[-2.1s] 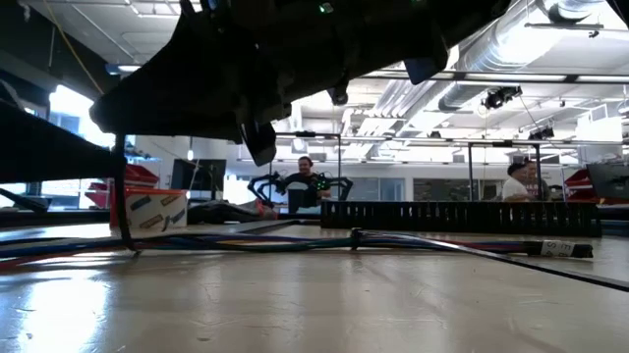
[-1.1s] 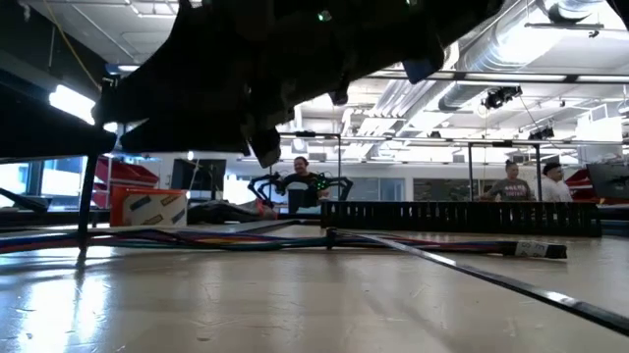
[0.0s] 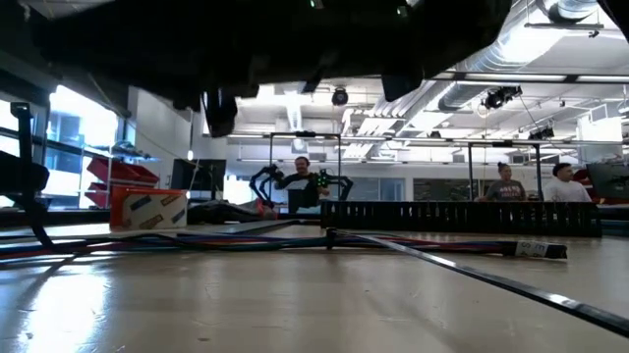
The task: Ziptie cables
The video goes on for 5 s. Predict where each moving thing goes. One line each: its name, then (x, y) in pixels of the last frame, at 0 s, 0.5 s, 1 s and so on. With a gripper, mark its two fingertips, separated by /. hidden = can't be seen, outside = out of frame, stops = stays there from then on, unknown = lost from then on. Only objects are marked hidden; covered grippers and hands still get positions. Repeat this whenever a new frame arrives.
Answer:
black zip tie: (34, 218) (34, 218) (38, 207) (41, 197) (41, 202) (41, 207) (41, 213) (42, 216) (47, 218) (57, 222) (49, 236)
robot's left gripper: (45, 179)/(45, 179) (45, 181)/(45, 181) (48, 168)/(48, 168) (51, 122)/(51, 122) (61, 134)/(61, 134) (63, 151)/(63, 151) (57, 166)/(57, 166) (55, 177)/(55, 177) (56, 180)/(56, 180) (55, 177)/(55, 177) (12, 232)/(12, 232)
robot's right gripper: (44, 47)/(47, 51) (45, 65)/(49, 70) (50, 79)/(53, 83) (55, 86)/(59, 90) (65, 100)/(68, 103) (42, 10)/(45, 16) (43, 15)/(46, 21) (38, 76)/(41, 80) outside (61, 65)/(65, 69) (126, 182)/(147, 196)

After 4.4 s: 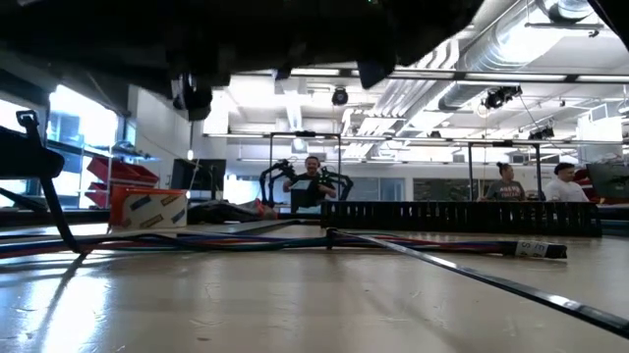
black zip tie: (59, 218) (51, 232) (43, 246) (34, 261) (38, 260) (42, 259) (52, 255) (72, 247) (91, 238) (106, 229) (112, 218)
black zip tie with long tail: (472, 272) (472, 272) (472, 273) (472, 274) (472, 274) (472, 274) (472, 274) (472, 274) (472, 274) (468, 277) (459, 286)
robot's left gripper: (60, 166)/(60, 166) (19, 224)/(19, 224) (9, 233)/(9, 233) (6, 236)/(6, 236) (7, 235)/(7, 235) (13, 231)/(13, 231) (15, 233)/(15, 233) (17, 234)/(17, 234) (40, 192)/(40, 192) (63, 139)/(63, 139) (77, 105)/(77, 105)
robot's right gripper: (3, 30)/(8, 35) (117, 175)/(131, 187) (141, 203)/(161, 217) (146, 199)/(166, 208) (149, 220)/(166, 234) (138, 233)/(149, 240) (139, 232)/(144, 235) (125, 228)/(148, 239) (135, 237)/(136, 237) (103, 194)/(103, 194) (108, 130)/(108, 130)

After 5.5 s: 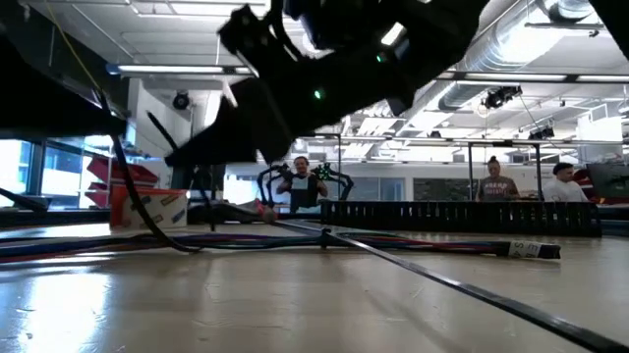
multicolored cable bundle: (250, 242) (250, 242) (252, 241) (249, 242) (246, 242) (246, 242) (246, 242) (246, 242) (246, 242) (238, 240) (236, 240)
black zip tie: (157, 224) (172, 227) (228, 226) (180, 226) (132, 227) (129, 228) (138, 229) (146, 230) (118, 220) (81, 212) (64, 208)
black zip tie with long tail: (458, 286) (458, 286) (464, 283) (453, 287) (442, 290) (439, 290) (437, 290) (436, 289) (435, 289) (419, 288) (408, 287)
robot's left gripper: (126, 126)/(126, 126) (149, 153)/(149, 153) (194, 162)/(194, 162) (131, 119)/(131, 119) (53, 119)/(53, 119) (131, 139)/(131, 139) (120, 218)/(94, 227) (179, 260)/(139, 292) (184, 279)/(183, 281) (83, 139)/(83, 139) (87, 145)/(87, 145)
robot's right gripper: (170, 159)/(170, 159) (198, 157)/(198, 157) (194, 162)/(194, 162) (166, 148)/(166, 148) (123, 112)/(123, 112) (139, 109)/(139, 109) (145, 124)/(145, 124) (146, 128)/(146, 128) (146, 129)/(146, 129) (141, 128)/(141, 128) (98, 151)/(98, 151)

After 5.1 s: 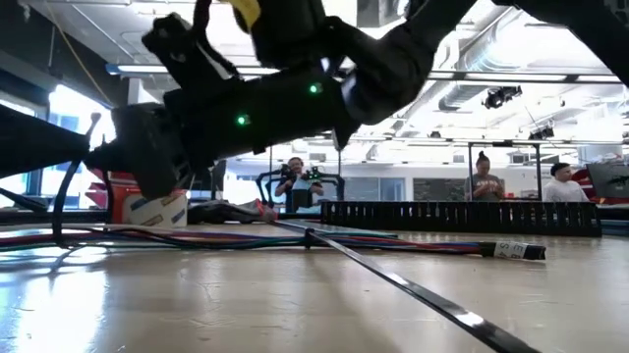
multicolored cable bundle: (236, 240) (236, 240) (225, 240) (220, 241) stops
black zip tie with long tail: (407, 286) (407, 286) (354, 284) (331, 285) (319, 286) (312, 287) (312, 287) (310, 287) (306, 287) stops
robot's left gripper: (87, 147)/(87, 147) (85, 150)/(85, 150) (85, 151)/(85, 151) (75, 151)/(75, 151) (74, 95)/(62, 79) (78, 16)/(72, 2) outside outside (178, 21)/(181, 15) (177, 23)/(178, 15) outside
robot's right gripper: (94, 161)/(94, 161) (106, 173)/(120, 170) (113, 193)/(127, 191) (121, 203)/(123, 203) (134, 128)/(153, 127) outside outside outside outside outside outside

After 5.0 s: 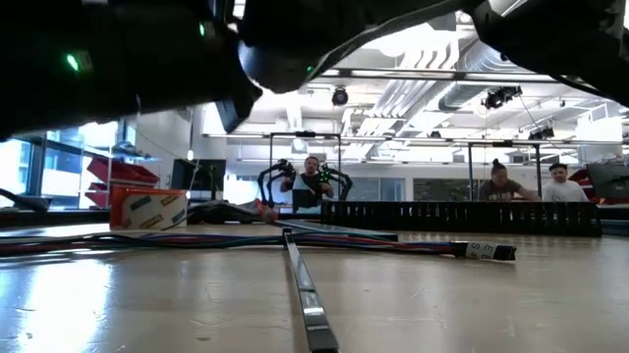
black zip tie: hidden hidden hidden hidden hidden hidden (38, 253) (54, 250) (54, 250) hidden hidden
robot's left gripper: outside outside outside (140, 4)/outside (134, 8)/outside (125, 21)/(121, 11) (123, 27)/(120, 16) (103, 12)/(98, 0) (98, 43)/(93, 33) (93, 60)/(87, 51) (97, 57)/(92, 48)

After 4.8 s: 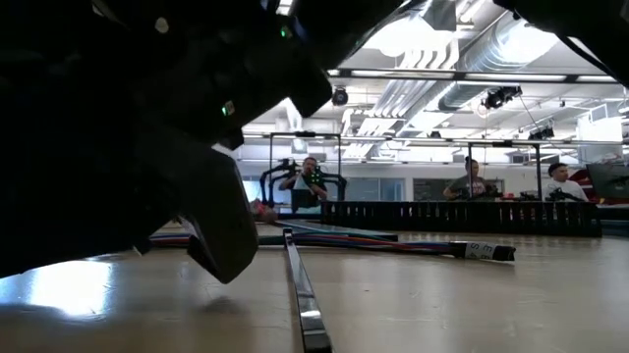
black zip tie: hidden (69, 255) (66, 245) (88, 218) (129, 185) (144, 172) (142, 169) (136, 166) (131, 166) (127, 168) (102, 173)
robot's left gripper: (96, 58)/(90, 49) (99, 51)/(94, 42) (45, 1)/outside outside (50, 32)/(39, 19) (144, 134)/(138, 122) (168, 110)/(161, 100) (170, 109)/(170, 108) (149, 101)/(149, 101) (149, 103)/(149, 103) (132, 98)/(132, 98)
robot's right gripper: outside outside outside outside (161, 86)/(161, 86) (165, 84)/(165, 84) (167, 84)/(167, 84) (168, 90)/(168, 90) (181, 28)/(194, 56) (133, 8)/(134, 10) (97, 6)/(97, 6)

